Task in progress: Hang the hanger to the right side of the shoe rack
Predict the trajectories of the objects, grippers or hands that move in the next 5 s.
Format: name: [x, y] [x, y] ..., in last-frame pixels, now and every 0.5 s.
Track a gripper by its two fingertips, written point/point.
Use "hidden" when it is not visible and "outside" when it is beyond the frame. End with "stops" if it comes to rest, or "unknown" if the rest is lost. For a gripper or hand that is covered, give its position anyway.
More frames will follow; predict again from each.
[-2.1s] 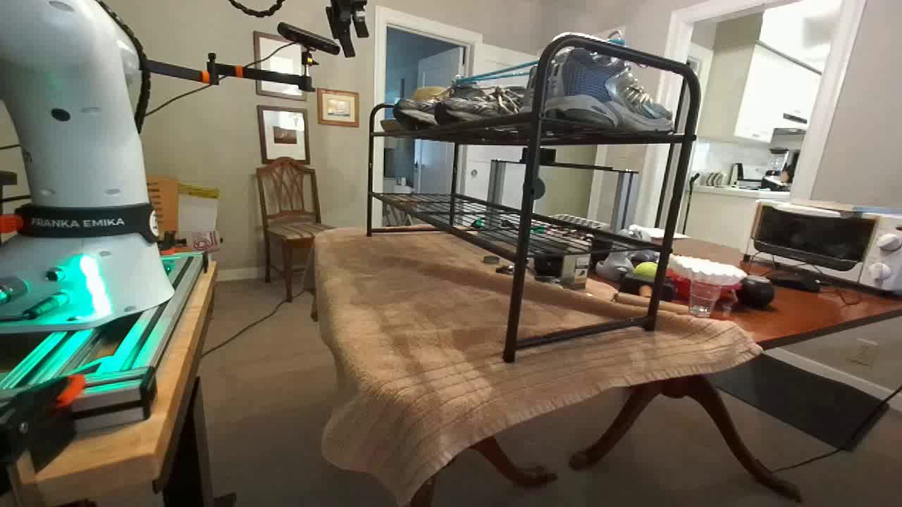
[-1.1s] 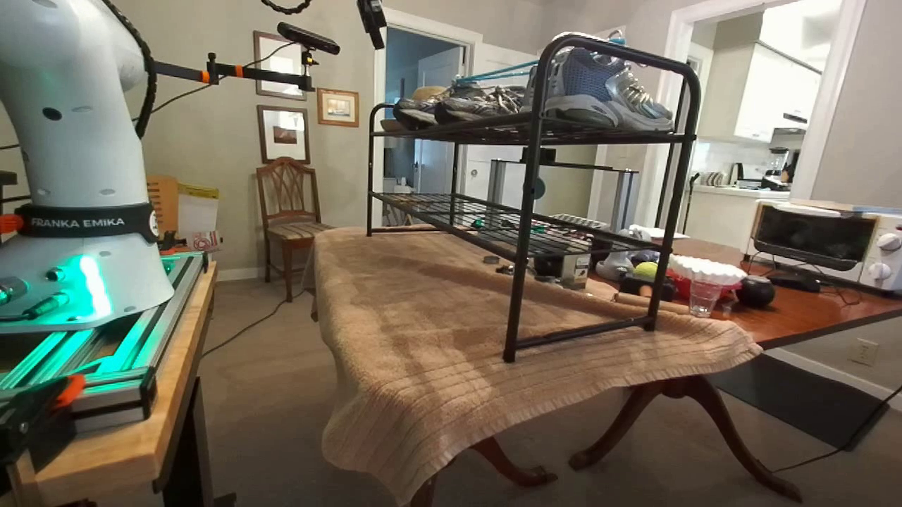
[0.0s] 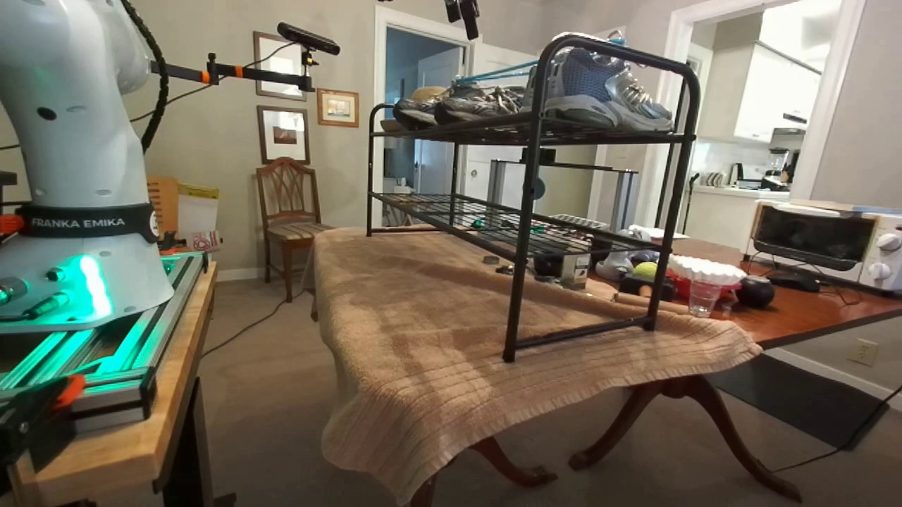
gripper: [456, 21]/[473, 38] [460, 18]/[476, 37] [469, 11]/[484, 29] outside/[506, 21] [530, 7]/[528, 29] [555, 10]/[555, 32] [559, 16]/[569, 37] [545, 28]/[567, 45] [537, 48]/[563, 57] [549, 39]/[570, 44] [567, 43]/[572, 49]

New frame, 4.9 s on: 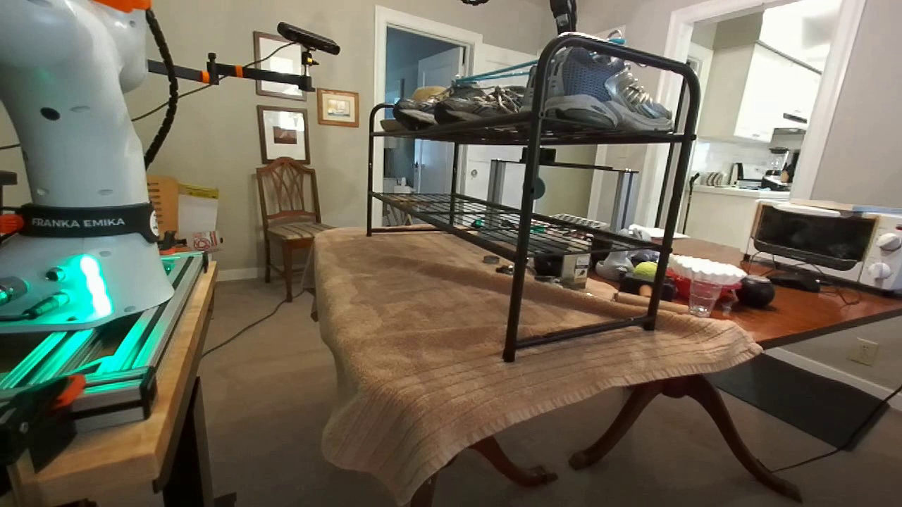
gripper: [566, 42]/[572, 48] [571, 41]/[572, 47] [586, 37]/[568, 43] [597, 37]/[565, 45] [589, 53]/[549, 59] [588, 62]/[547, 67] [583, 71]/[545, 74] [582, 71]/[544, 74] [583, 71]/[541, 74] [584, 72]/[543, 75] [569, 70]/[554, 71]

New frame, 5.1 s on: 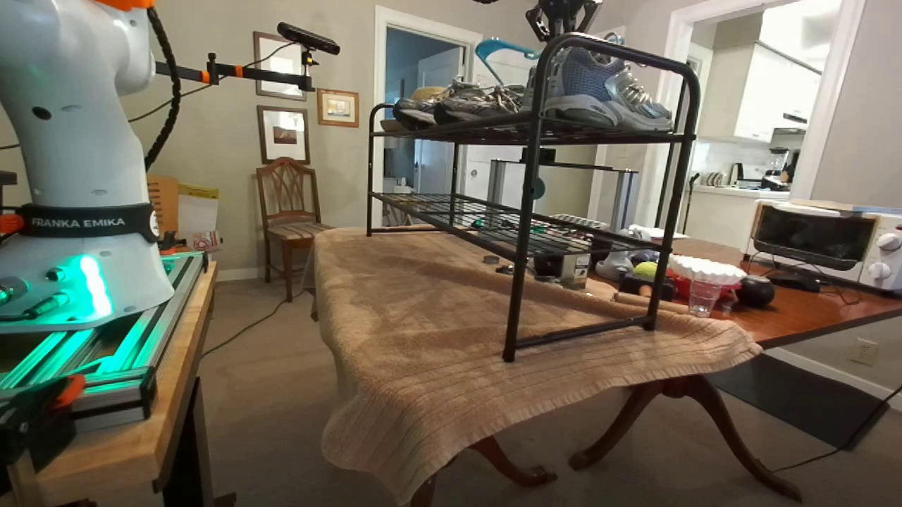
blue plastic hanger: [543, 65] [543, 56] [543, 41] [545, 16] [550, 4] [551, 3] [562, 1] [576, 0] [587, 0] stops
gripper: [565, 66]/[557, 67] [562, 50]/[556, 50] [557, 22]/[553, 22] outside outside outside outside outside outside outside outside

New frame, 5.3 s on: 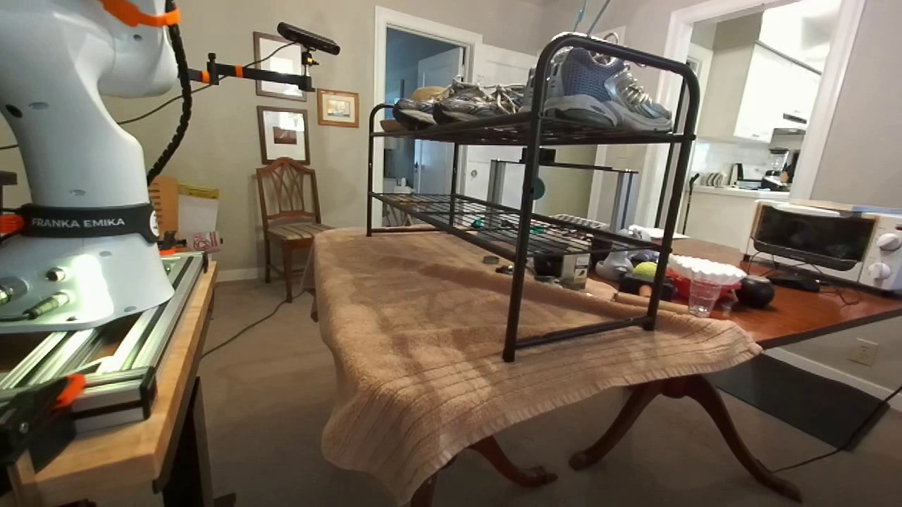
blue plastic hanger: [592, 0] [566, 2] [563, 5] [558, 6] [558, 4] [558, 3] [550, 0] [532, 0] [507, 0] [500, 3] [492, 10]

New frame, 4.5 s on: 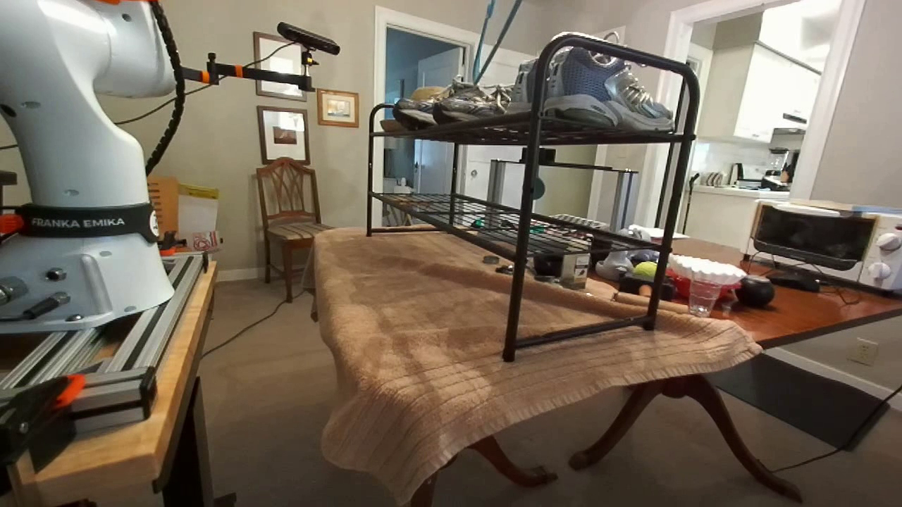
blue plastic hanger: [500, 3] [494, 11] [526, 21] [602, 36] [646, 50] [682, 63] [707, 75] [713, 77] [718, 86] [727, 100] [730, 105]
gripper: outside outside outside outside outside [672, 12]/[667, 7] [687, 26]/[682, 22] [684, 37]/[679, 34] [680, 51]/[675, 48] [678, 72]/[673, 70] [677, 79]/[671, 77]

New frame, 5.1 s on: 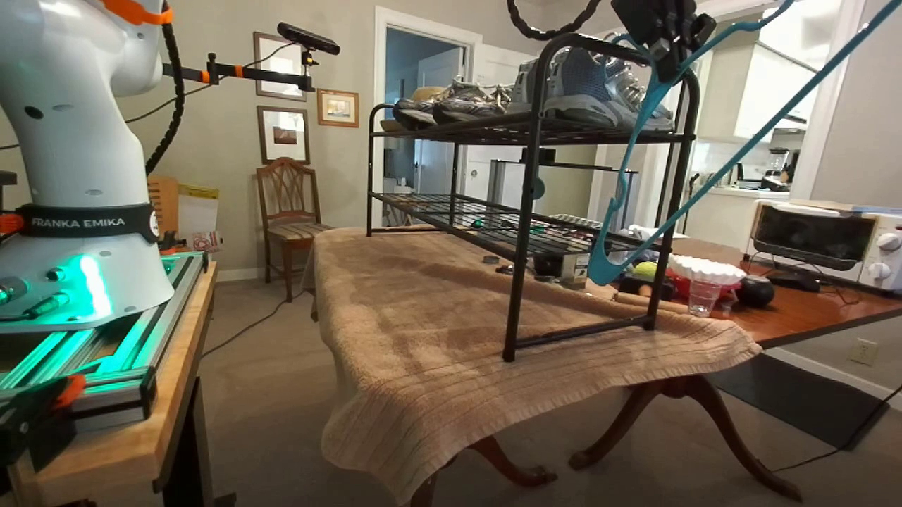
blue plastic hanger: [730, 106] [729, 103] [731, 99] [733, 103] [658, 151] [663, 172] [666, 177] stops
gripper: [677, 79]/[671, 77] [679, 78]/[673, 77] [686, 79]/[680, 78] [690, 83]/[681, 82] [707, 83]/[665, 77] [721, 70]/[659, 62] [735, 50]/[665, 43] [747, 18]/[672, 14] outside outside outside

